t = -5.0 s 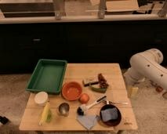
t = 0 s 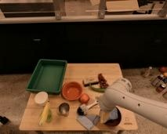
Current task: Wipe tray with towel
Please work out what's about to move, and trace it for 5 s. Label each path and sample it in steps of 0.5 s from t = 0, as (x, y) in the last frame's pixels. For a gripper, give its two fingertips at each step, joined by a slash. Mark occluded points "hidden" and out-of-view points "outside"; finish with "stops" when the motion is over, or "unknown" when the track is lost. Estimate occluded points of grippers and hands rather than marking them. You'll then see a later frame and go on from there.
robot's right gripper: (102, 122)/(96, 101) (101, 124)/(96, 103) (99, 127)/(94, 106) (97, 128)/(93, 107) (96, 127)/(93, 110) (96, 123)/(94, 114) (95, 124)/(93, 115) (95, 130)/(90, 110) (94, 130)/(90, 109) (92, 130)/(90, 109) (90, 131)/(90, 111)

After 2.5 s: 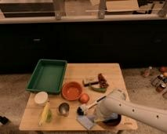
grey-blue towel: (88, 121) (88, 121) (88, 121) (88, 121) (88, 121) (88, 121) (88, 121) (87, 120) (87, 118) (86, 116) (86, 114)
robot's right gripper: (96, 123)/(94, 114) (95, 124)/(93, 115) (95, 130)/(90, 110) (94, 130)/(90, 109) (92, 130)/(90, 109) (90, 131)/(90, 111) (90, 130)/(90, 115) (89, 125)/(89, 121) (90, 123)/(90, 122) (90, 123)/(90, 121) (90, 122)/(90, 120)

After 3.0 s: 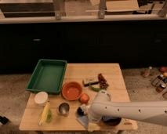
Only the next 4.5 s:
grey-blue towel: (88, 121) (87, 120) (87, 118) (86, 116) (86, 114) (85, 112) (85, 110) (84, 108) (84, 106) (83, 105)
robot's right gripper: (90, 130)/(90, 115) (89, 125)/(89, 121) (90, 123)/(90, 122) (90, 123)/(90, 121) (90, 122)/(90, 120) (91, 123)/(91, 117) (90, 118)/(90, 114) (90, 121)/(89, 109) (89, 116)/(89, 107) (88, 114)/(88, 103)

